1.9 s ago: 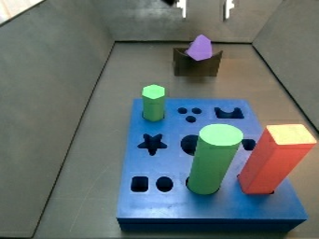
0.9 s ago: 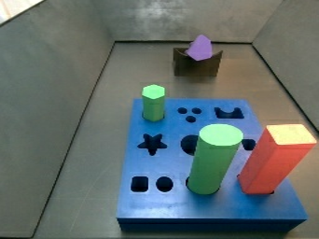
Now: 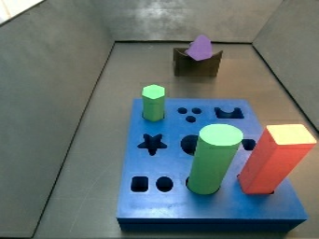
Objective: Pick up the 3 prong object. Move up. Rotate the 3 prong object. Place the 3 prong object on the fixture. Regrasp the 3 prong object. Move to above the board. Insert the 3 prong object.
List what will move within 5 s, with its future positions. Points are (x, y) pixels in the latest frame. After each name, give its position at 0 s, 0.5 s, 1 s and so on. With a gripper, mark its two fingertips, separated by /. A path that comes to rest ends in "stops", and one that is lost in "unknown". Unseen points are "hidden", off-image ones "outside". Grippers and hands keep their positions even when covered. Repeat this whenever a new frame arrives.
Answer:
gripper: outside outside outside outside outside outside outside outside outside outside (209, 8)/(172, 7)

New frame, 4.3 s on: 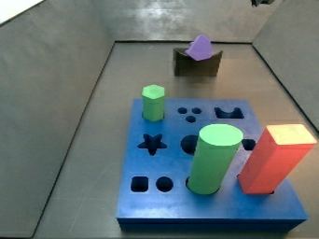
purple three-prong object: (199, 48) (199, 48) (199, 48) (199, 48) (201, 39) (202, 29) (203, 23) hidden hidden hidden hidden
gripper: outside outside (209, 22)/(175, 23) (210, 43)/(178, 43) (210, 58)/(179, 57) (205, 46)/(190, 47) (213, 20)/(197, 22) outside outside outside outside

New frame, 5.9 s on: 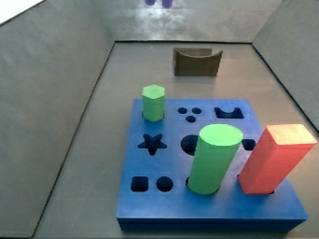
purple three-prong object: (159, 1) (161, 1) (163, 2) (165, 2) (180, 5) (190, 11) (195, 20) (197, 28) (196, 36) (191, 48) (185, 60)
gripper: outside outside outside outside outside outside outside (206, 13)/(184, 12) (202, 32)/(183, 28) (195, 46)/(179, 40) (187, 62)/(173, 55)

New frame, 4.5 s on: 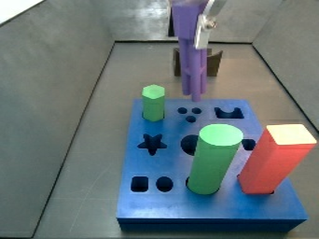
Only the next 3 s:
purple three-prong object: (191, 48) (185, 60) (187, 68) (188, 69) (189, 70) (184, 78) (184, 80)
blue shape board: (201, 159) (201, 159) (201, 159) (201, 159) (201, 159) (198, 158) (194, 161)
green oval peg: (213, 158) (213, 158) (213, 158) (213, 158) (213, 158) (209, 157) (201, 159)
red rectangular peg: (275, 158) (275, 158) (275, 158) (275, 158) (275, 158) (271, 158) (266, 163)
gripper: (195, 46)/(179, 40) (187, 62)/(173, 55) (191, 69)/(175, 62) (195, 71)/(178, 64) (193, 72)/(176, 64) (185, 82)/(172, 73) (185, 83)/(175, 74)

